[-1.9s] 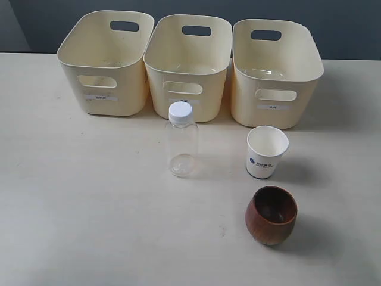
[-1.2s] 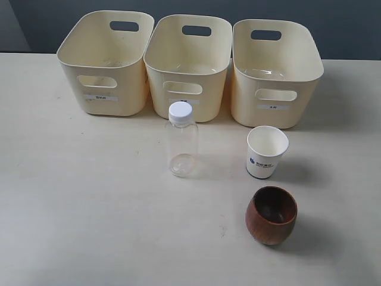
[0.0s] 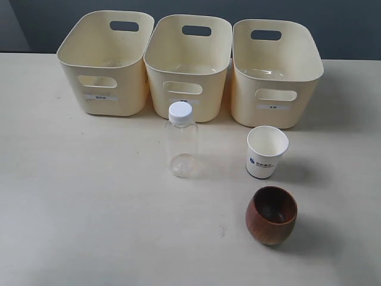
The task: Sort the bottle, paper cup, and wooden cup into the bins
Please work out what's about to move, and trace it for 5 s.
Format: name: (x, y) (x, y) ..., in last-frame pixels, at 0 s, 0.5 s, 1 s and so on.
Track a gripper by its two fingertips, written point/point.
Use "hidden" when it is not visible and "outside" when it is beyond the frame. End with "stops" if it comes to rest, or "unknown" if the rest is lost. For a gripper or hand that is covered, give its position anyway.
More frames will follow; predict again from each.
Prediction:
black robot gripper: outside outside outside (333, 79)/(344, 94) (300, 162)/(324, 192) (276, 212)/(291, 228) (259, 225)/(272, 231) (249, 220)/(265, 224) (242, 216)/(271, 213) (237, 223)/(266, 221) (240, 229)/(263, 231)

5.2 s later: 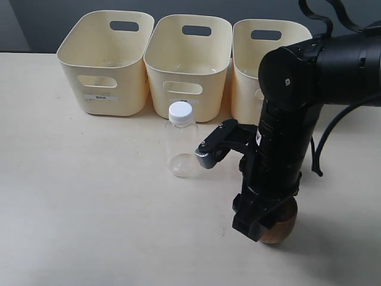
brown wooden cup: (271, 215) (271, 215) (284, 206) (307, 73) (302, 10) (291, 23) (276, 36) (265, 47) (268, 60) (262, 71) (259, 74)
black robot gripper: (242, 231)/(262, 235) (233, 231)/(255, 238) (254, 235)/(275, 225) (318, 131)/(307, 97) (274, 64)/(282, 67) (258, 49)/(268, 53) (248, 39)/(263, 45) (239, 43)/(254, 52) (242, 57)/(257, 66) (241, 58)/(254, 69) (254, 27)/(262, 32)

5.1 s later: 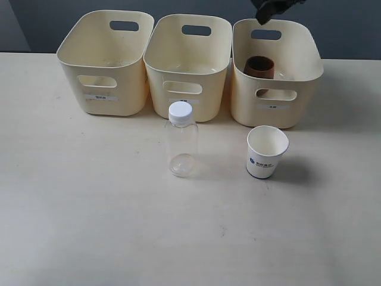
white paper cup: (266, 151) (266, 151) (266, 151) (266, 151) (266, 151) (272, 148) (262, 107) (239, 42) (215, 9) (204, 31) (205, 53)
black robot gripper: (258, 20)/(264, 23) (252, 89)/(261, 94) (245, 115)/(257, 120) (237, 141)/(253, 147) (233, 158)/(250, 162) (243, 162)/(261, 159) (240, 127)/(255, 124) (224, 67)/(235, 70) (202, 37)/(209, 43) (189, 49)/(196, 54) (192, 65)/(199, 69)

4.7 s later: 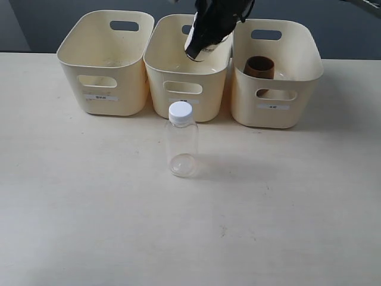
white paper cup: (204, 41) (206, 62) (204, 69) (199, 78) (198, 80) (198, 80) (198, 80) hidden (198, 80) stops
black robot gripper: (188, 54)/(195, 58) (195, 73)/(201, 76) (196, 82)/(202, 84) (195, 84)/(202, 86) (203, 75)/(211, 78) (213, 63)/(221, 67) (213, 64)/(226, 66) (180, 107)/(213, 94) (174, 112)/(204, 101) (165, 115)/(196, 104) (166, 121)/(195, 110)

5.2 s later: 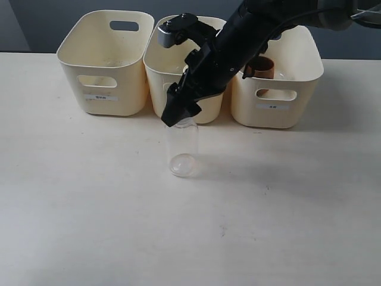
clear plastic bottle with white cap: (182, 140) (183, 140) (180, 130) (156, 76) (114, 14) (109, 22) (117, 49) (120, 70) (121, 77) stops
black robot gripper: (166, 123)/(195, 112) (170, 121)/(199, 109) (170, 111)/(198, 102) (151, 67)/(173, 69) (119, 21)/(130, 27) (97, 21)/(106, 27) (100, 51)/(107, 58) (107, 65)/(114, 70) (111, 71)/(118, 76) (111, 72)/(122, 75) (110, 73)/(130, 69)

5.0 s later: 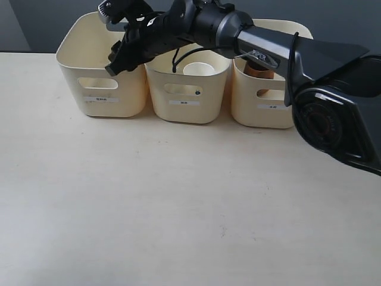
black robot gripper: (110, 73)/(130, 69) (107, 71)/(126, 70) (100, 49)/(122, 51) (103, 27)/(116, 34) (166, 21)/(177, 33) (244, 18)/(254, 36) (323, 15)/(332, 39) outside outside outside outside

